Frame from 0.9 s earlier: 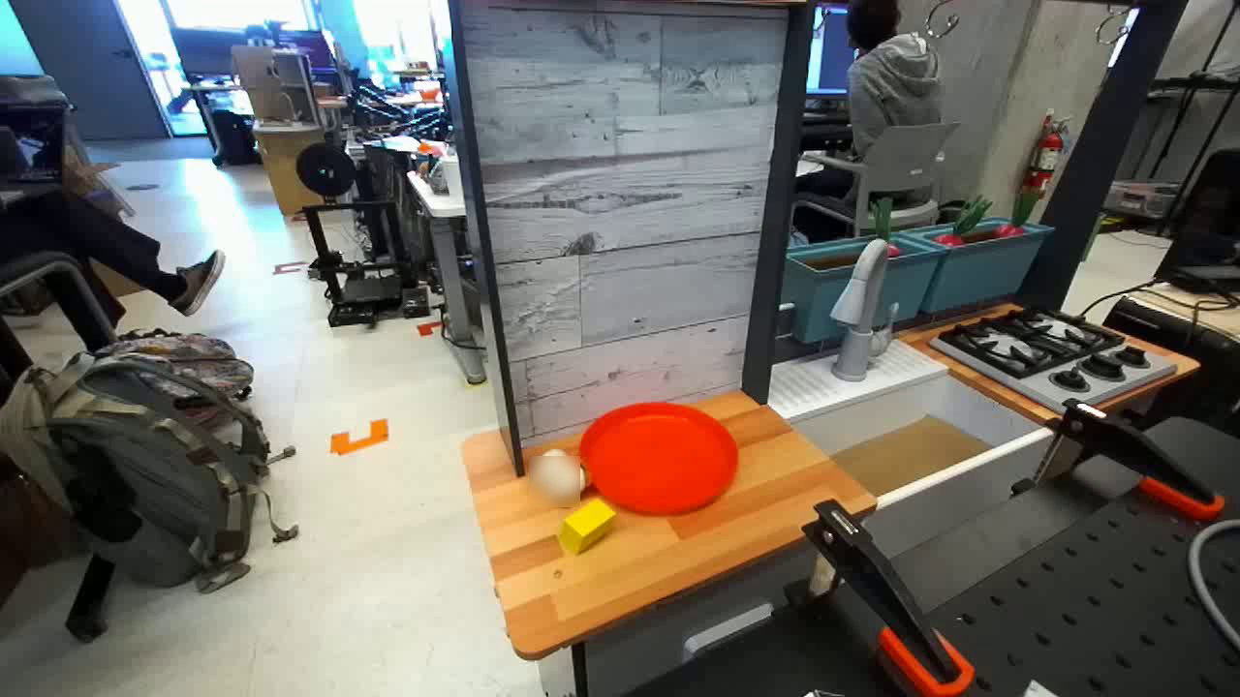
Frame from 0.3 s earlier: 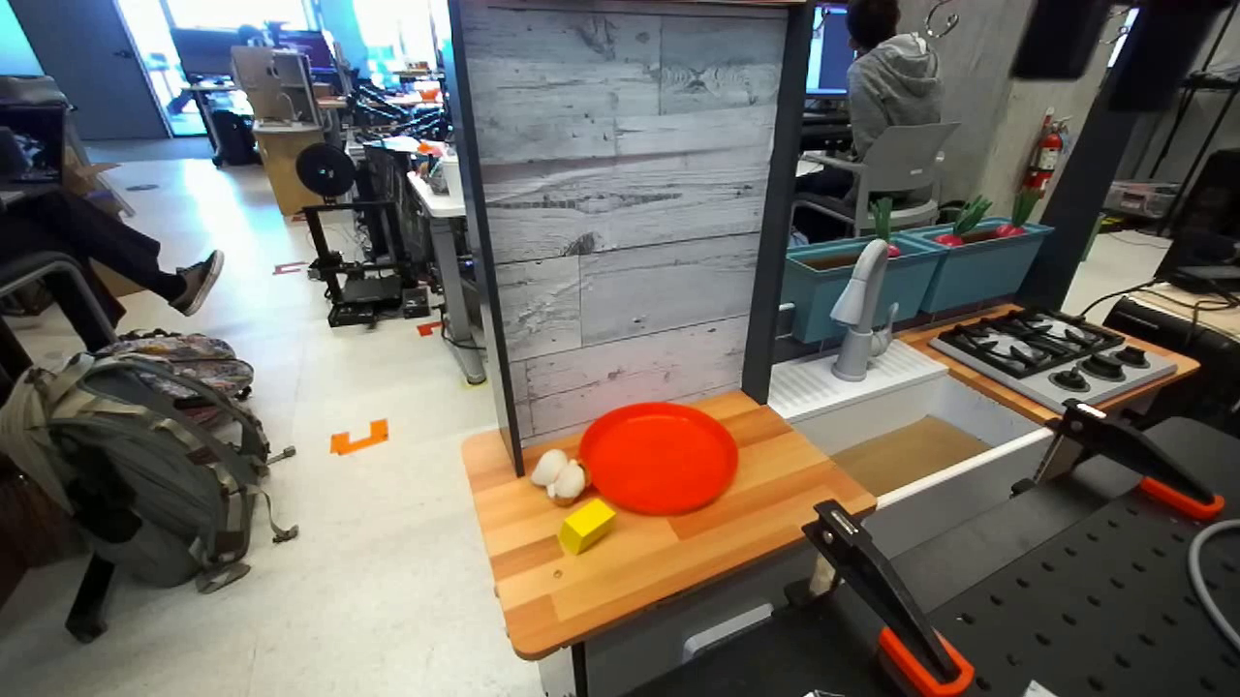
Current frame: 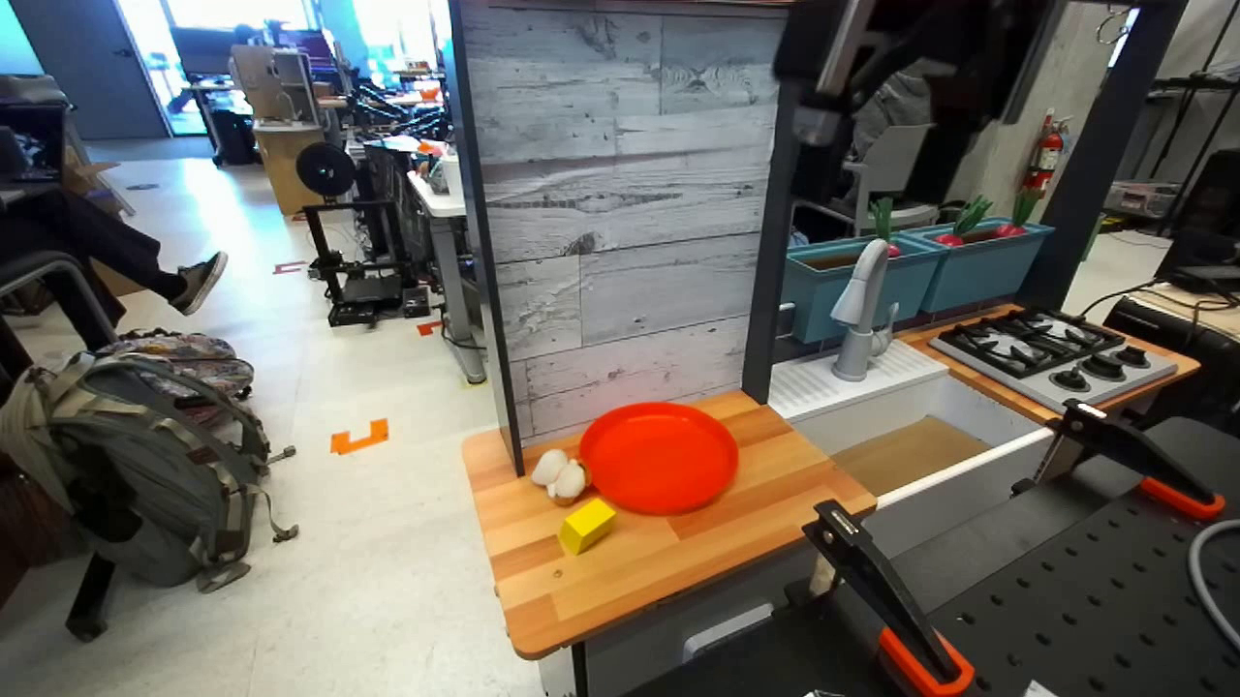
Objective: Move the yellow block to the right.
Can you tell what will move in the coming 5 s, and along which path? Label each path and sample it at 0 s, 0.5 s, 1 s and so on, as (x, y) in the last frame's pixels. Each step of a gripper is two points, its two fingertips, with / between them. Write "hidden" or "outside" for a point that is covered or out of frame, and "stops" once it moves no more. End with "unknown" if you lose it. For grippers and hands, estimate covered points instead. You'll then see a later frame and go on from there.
yellow block: (587, 527) (587, 527) (587, 527) (587, 527) (587, 527) (587, 527) (597, 520) (596, 513) (619, 487) (700, 448) (813, 405)
gripper: (918, 199)/(816, 201) (746, 318)/(647, 331) (665, 439)/(577, 458) (664, 456)/(578, 476) (666, 476)/(580, 502) (649, 496)/(566, 528) (637, 517)/(581, 543) (624, 520)/(584, 538) (630, 511)/(588, 530) (732, 440)/(688, 452) (855, 406)/(813, 409)

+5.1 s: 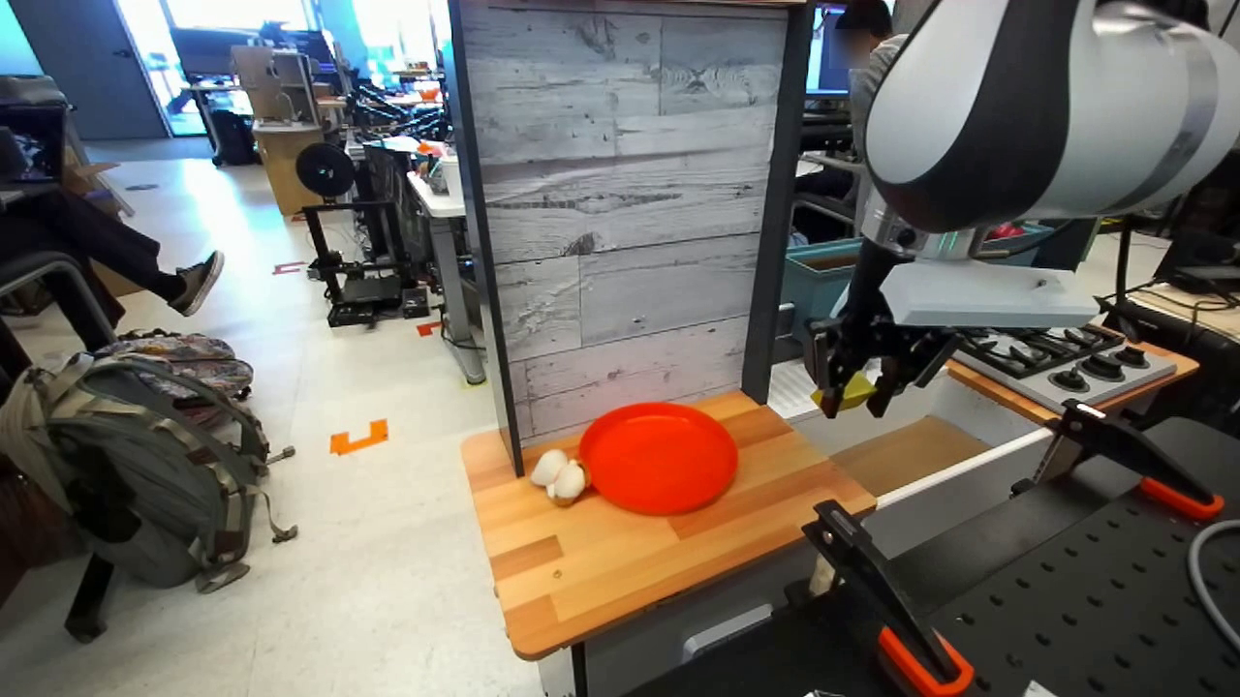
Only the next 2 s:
yellow block: (843, 393) (825, 420) (789, 443) (779, 438) (779, 438)
gripper: (870, 409)/(829, 411) (845, 438)/(807, 437) (810, 461)/(774, 461) (812, 457)/(756, 455) (819, 444)/(746, 442)

